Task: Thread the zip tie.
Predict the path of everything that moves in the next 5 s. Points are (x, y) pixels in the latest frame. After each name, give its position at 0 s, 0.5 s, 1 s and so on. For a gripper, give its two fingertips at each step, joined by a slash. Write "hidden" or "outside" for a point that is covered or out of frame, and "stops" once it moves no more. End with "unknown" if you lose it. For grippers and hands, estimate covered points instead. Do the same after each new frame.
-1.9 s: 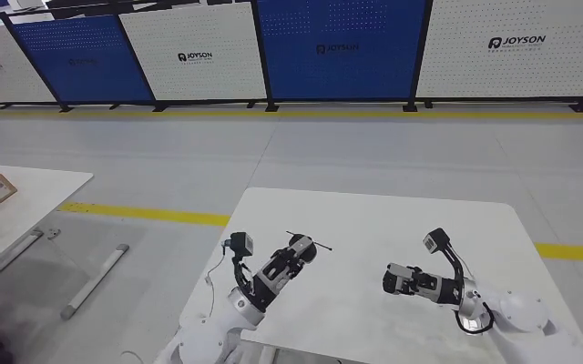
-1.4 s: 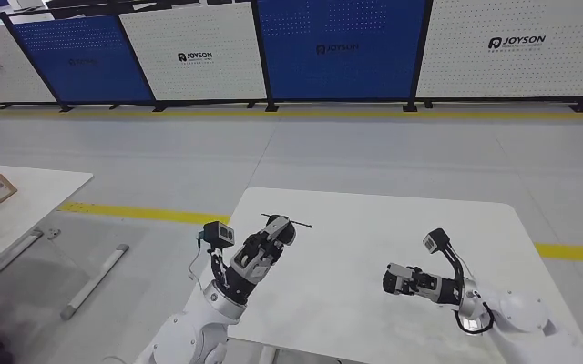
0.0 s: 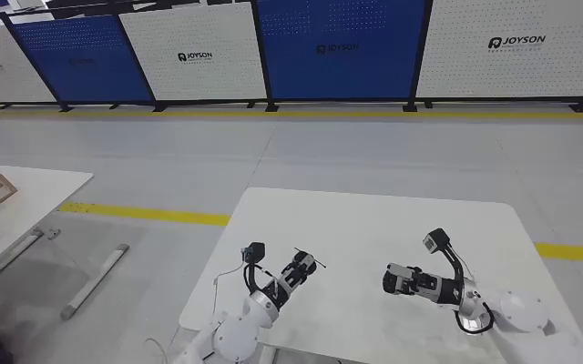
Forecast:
black zip tie: (311, 258) (314, 251) (324, 256) (332, 262) (337, 269) stops
robot's left gripper: (312, 254)/(313, 254) (319, 244)/(319, 244) (324, 255)/(324, 255) (336, 257)/(336, 257) (342, 275)/(342, 275) (342, 271)/(342, 270) stops
robot's right gripper: (389, 266)/(382, 279) (389, 266)/(382, 279) (389, 266)/(382, 279) (389, 266)/(382, 279) (389, 266)/(382, 279) (389, 266)/(382, 279) (389, 266)/(382, 279) (409, 279)/(413, 280) (420, 280)/(426, 284) (432, 288)/(458, 291) (437, 288)/(469, 294)

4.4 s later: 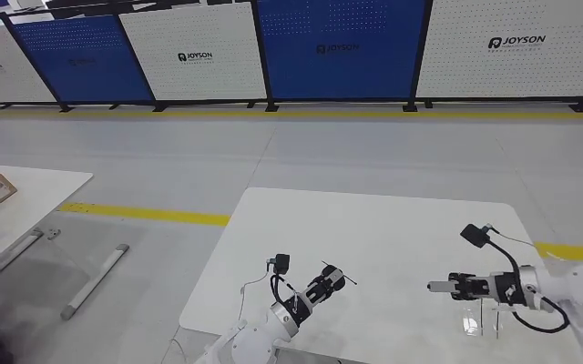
robot's right gripper: (429, 287)/(448, 287) (437, 288)/(469, 294) (447, 281)/(490, 294) (458, 279)/(506, 296) (455, 297)/(506, 304) (456, 298)/(509, 308) (459, 299)/(510, 308) (470, 304)/(502, 312) (471, 307)/(497, 314) (470, 307)/(492, 314) (470, 307)/(486, 312)

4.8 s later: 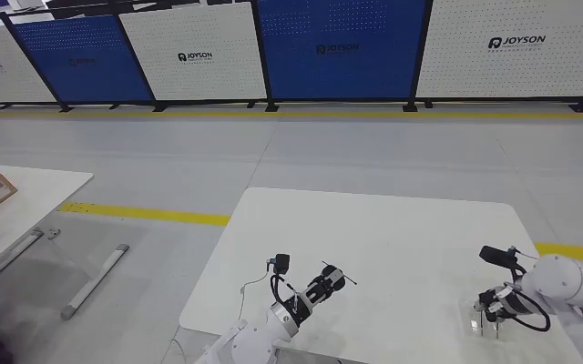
black zip tie: (482, 314) (481, 312) (482, 310) (487, 305) (487, 299) (480, 284) (472, 283) (458, 280) (471, 278) (467, 281) (465, 282)
robot's left gripper: (342, 269)/(342, 269) (342, 269)/(342, 269) (342, 269)/(342, 269) (342, 269)/(342, 269) (342, 269)/(342, 269) (342, 269)/(342, 269) (342, 269)/(342, 269) (342, 269)/(342, 269) (342, 269)/(342, 269) (342, 269)/(342, 269) (355, 267)/(355, 267)
robot's right gripper: (472, 308)/(486, 312) (470, 306)/(483, 310) (479, 306)/(480, 306) (488, 300)/(488, 300) (485, 300)/(486, 300) (479, 280)/(480, 280) (459, 273)/(459, 273) (450, 273)/(451, 273) (470, 272)/(471, 272) (465, 275)/(466, 275) (465, 275)/(466, 275)

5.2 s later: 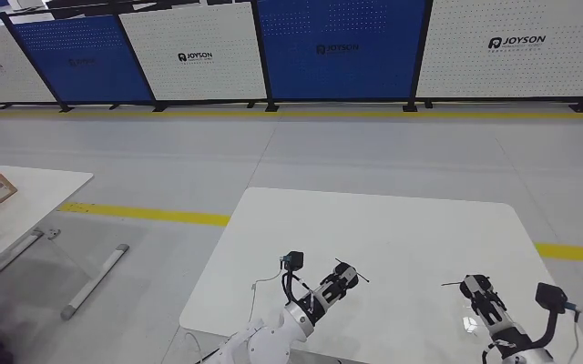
black zip tie: (353, 270) (353, 270) (353, 270) (347, 262) (343, 257) (345, 259) (347, 263) stops
black zip tie: (465, 282) (464, 281) (451, 278) (434, 280) (414, 279) (400, 280) (398, 281) (398, 281) (406, 282) (408, 281) (397, 279)
robot's left gripper: (355, 267)/(355, 267) (355, 267)/(355, 267) (355, 267)/(355, 267) (350, 260)/(350, 260) (346, 254)/(346, 254) (347, 257)/(347, 257) (352, 264)/(352, 264) stops
robot's right gripper: (465, 275)/(466, 275) (465, 275)/(466, 275) (449, 273)/(449, 273) (434, 273)/(434, 273) (424, 274)/(424, 274) (398, 272)/(398, 272) (401, 271)/(401, 271) (397, 275)/(397, 275) (412, 276)/(413, 276) (404, 275)/(404, 276) (402, 270)/(402, 270)

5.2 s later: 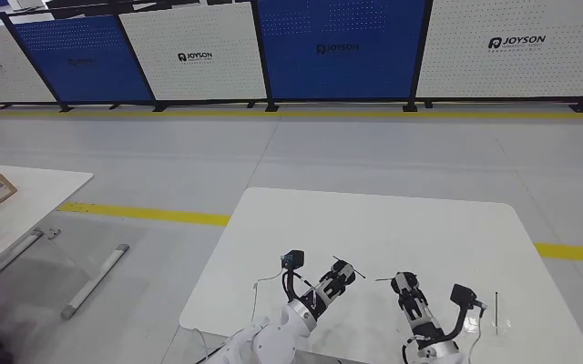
black zip tie: (396, 278) (392, 278) (391, 278) (391, 277) stops

